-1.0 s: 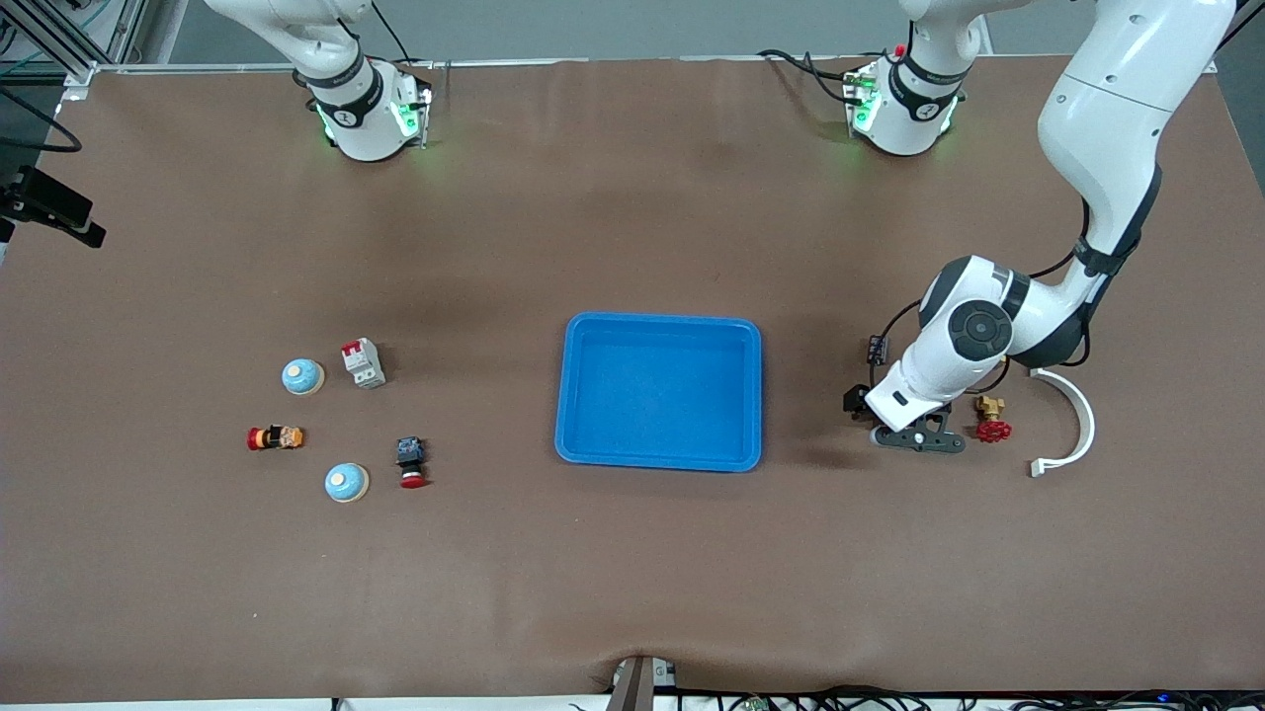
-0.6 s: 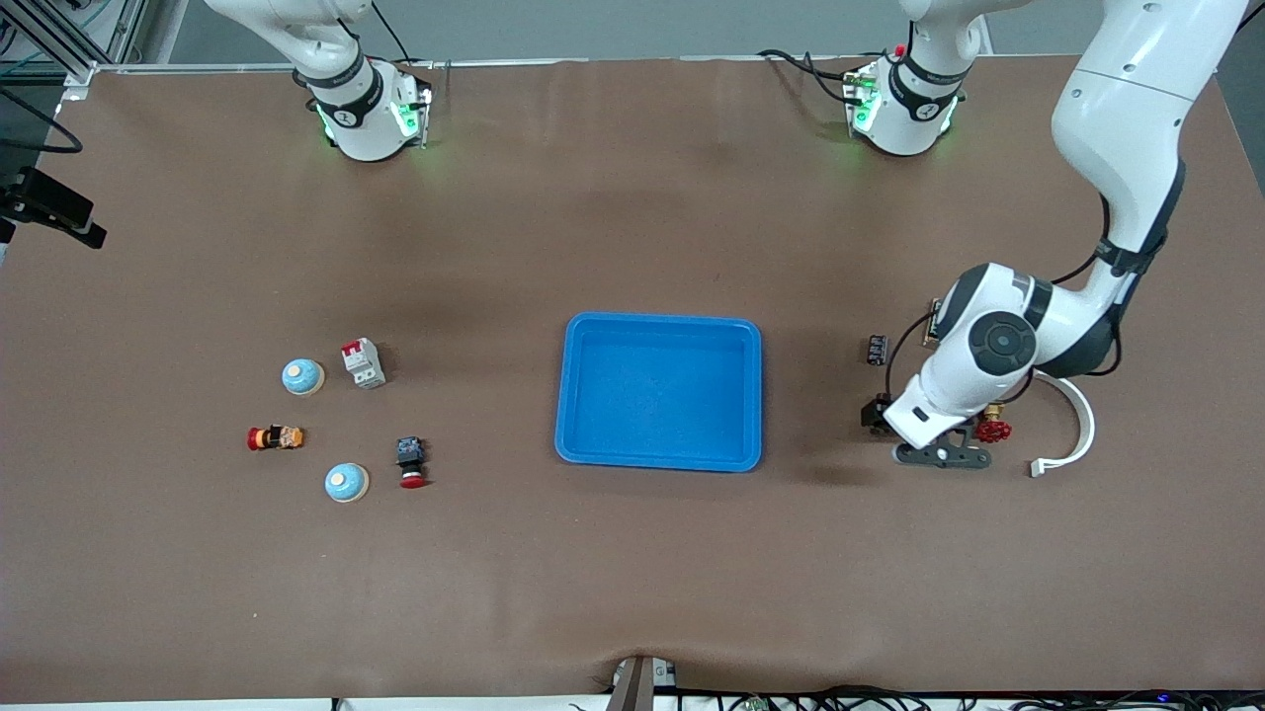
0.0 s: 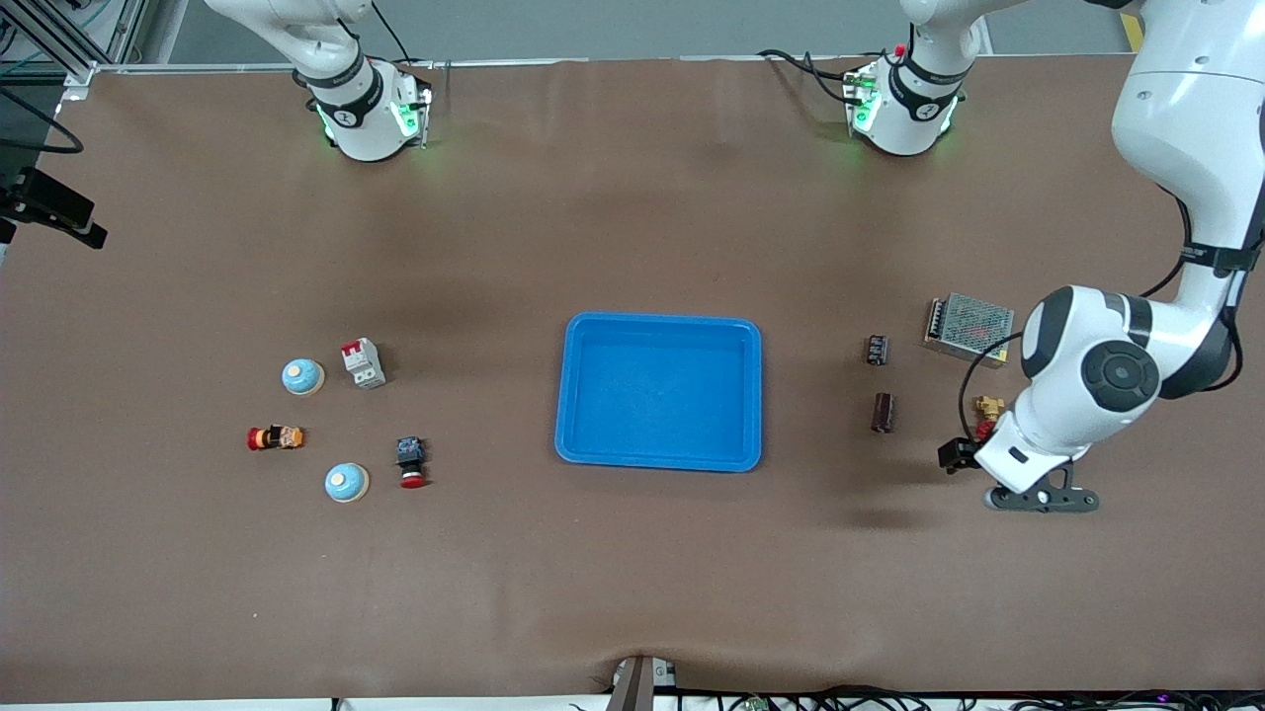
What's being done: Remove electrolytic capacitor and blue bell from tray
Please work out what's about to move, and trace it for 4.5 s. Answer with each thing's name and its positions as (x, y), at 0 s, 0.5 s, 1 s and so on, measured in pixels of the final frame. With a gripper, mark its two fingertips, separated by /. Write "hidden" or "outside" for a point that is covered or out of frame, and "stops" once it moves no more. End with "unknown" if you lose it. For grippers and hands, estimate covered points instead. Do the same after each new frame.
robot's left gripper: (951, 468)/(1012, 469) (976, 494)/(1038, 494) (973, 498)/(1036, 494) (990, 492)/(1058, 491) (1018, 431)/(1091, 431) (1071, 325)/(1151, 326) (1104, 239)/(1190, 244) (1100, 190)/(1188, 196) (1060, 230)/(1140, 239) (1062, 257)/(1145, 267)

